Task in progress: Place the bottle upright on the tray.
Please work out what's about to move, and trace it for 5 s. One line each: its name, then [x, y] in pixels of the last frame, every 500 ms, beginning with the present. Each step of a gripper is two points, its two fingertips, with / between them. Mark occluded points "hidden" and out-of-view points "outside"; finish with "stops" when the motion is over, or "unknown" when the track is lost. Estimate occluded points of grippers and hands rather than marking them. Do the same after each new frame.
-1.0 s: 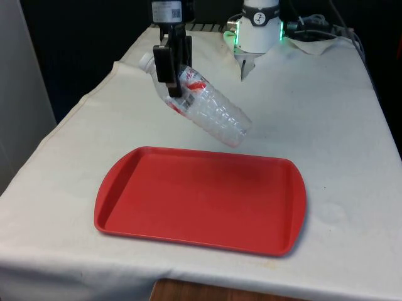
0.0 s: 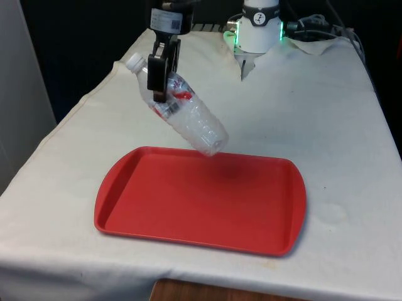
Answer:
clear plastic water bottle: [180, 105] [170, 104] [159, 108] [149, 115] [141, 121] [136, 128] [143, 130] [155, 134] [172, 139] [175, 141] [182, 143]
black robot gripper: [160, 99]/[171, 81] [150, 98]/[160, 79] [140, 103]/[150, 83] [131, 109]/[141, 90] [124, 114]/[135, 95] [120, 119]/[132, 101] [129, 121]/[139, 102] [144, 124]/[151, 105] [162, 130]/[167, 111] [165, 131]/[170, 112] [173, 133]/[177, 114]

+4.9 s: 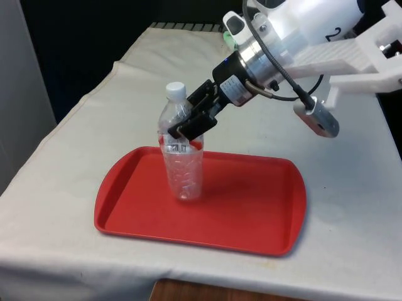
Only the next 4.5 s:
black robot gripper: [173, 133]/[177, 114] [172, 135]/[177, 116] [171, 137]/[176, 117] [171, 138]/[176, 118] [170, 139]/[176, 119] [171, 144]/[178, 115] [175, 142]/[183, 111] [175, 122]/[182, 94] [171, 96]/[179, 73] [169, 76]/[177, 58]

